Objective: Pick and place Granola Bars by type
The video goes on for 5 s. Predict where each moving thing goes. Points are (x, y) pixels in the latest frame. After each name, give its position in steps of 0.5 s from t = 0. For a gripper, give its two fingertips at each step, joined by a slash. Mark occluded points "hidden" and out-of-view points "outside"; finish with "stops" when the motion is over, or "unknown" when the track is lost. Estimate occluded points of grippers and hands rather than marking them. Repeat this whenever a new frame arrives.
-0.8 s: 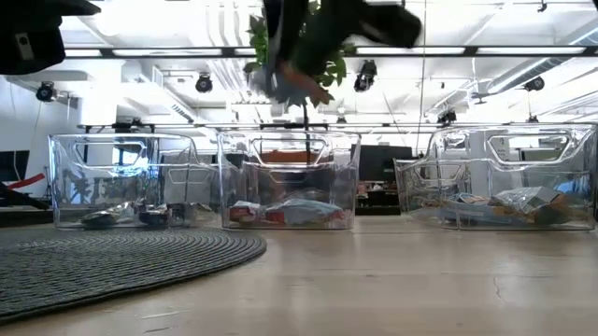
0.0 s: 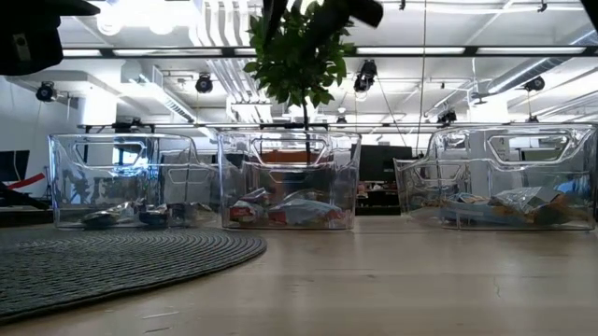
robot's left gripper: outside outside outside outside outside outside outside (133, 17)/outside (140, 35)/outside (139, 41)/(117, 6) (139, 41)/(117, 6)
robot's right gripper: (266, 47)/(298, 59) outside outside outside outside/(376, 23) outside/(419, 21) outside/(447, 22) (447, 29)/(436, 59) (442, 89)/(436, 112) (444, 92)/(438, 114) (458, 43)/(448, 71)

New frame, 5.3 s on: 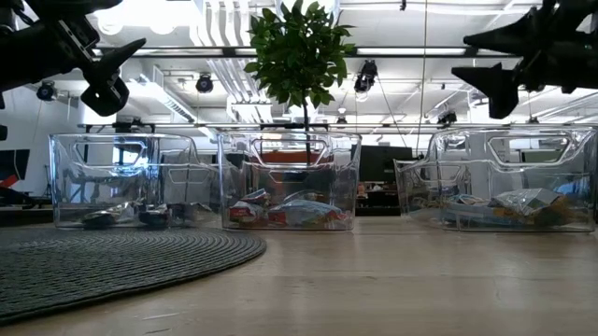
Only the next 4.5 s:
robot's right gripper: (460, 42)/(450, 70) (467, 72)/(458, 96) stops

